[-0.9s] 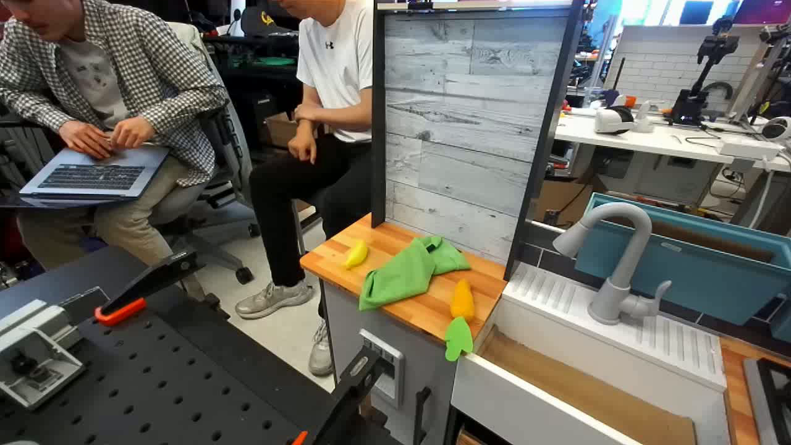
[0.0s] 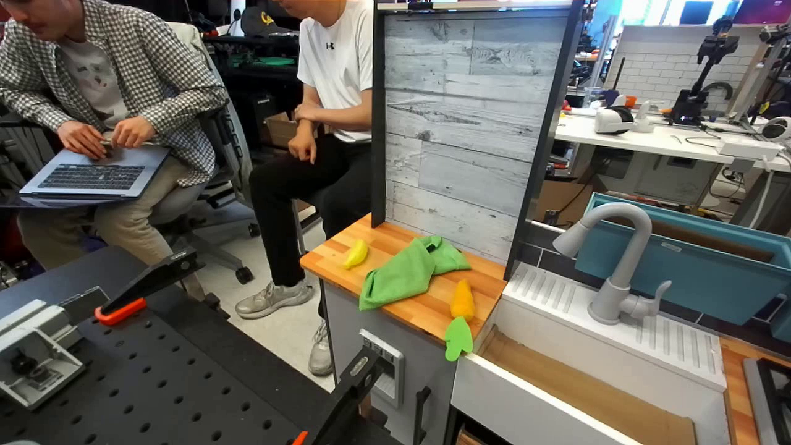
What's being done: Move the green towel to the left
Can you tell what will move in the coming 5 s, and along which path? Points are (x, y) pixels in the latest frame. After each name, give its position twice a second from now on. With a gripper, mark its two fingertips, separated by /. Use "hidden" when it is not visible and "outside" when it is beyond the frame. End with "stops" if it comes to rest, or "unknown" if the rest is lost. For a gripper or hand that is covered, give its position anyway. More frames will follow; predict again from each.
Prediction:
gripper: outside outside/(397, 6) (457, 141)/(402, 127) (438, 203)/(396, 186) (435, 232)/(399, 212) (445, 255)/(409, 237) (452, 267)/(413, 254) (443, 262)/(406, 251) (435, 273)/(399, 262) (434, 275)/(398, 263) (424, 271)/(388, 262)

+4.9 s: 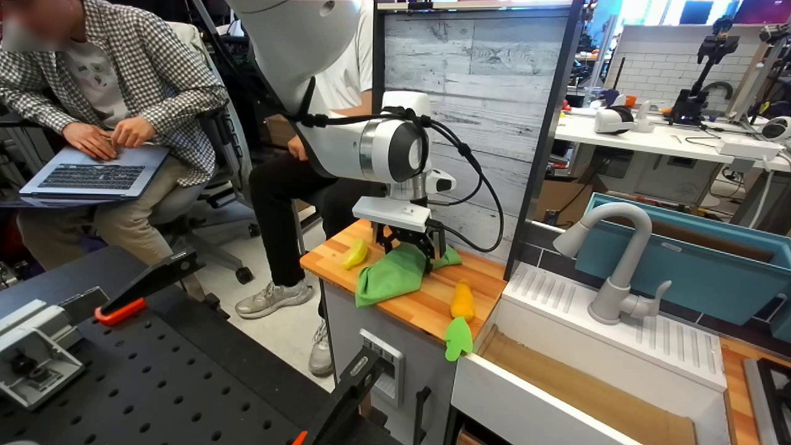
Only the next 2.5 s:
green towel: (403, 269) (391, 265) (379, 259) stops
gripper: (427, 271)/(391, 261) (415, 267)/(379, 260) (402, 256)/(367, 251) (403, 251)/(368, 246) (412, 241)/(377, 235) (418, 231)/(380, 223)

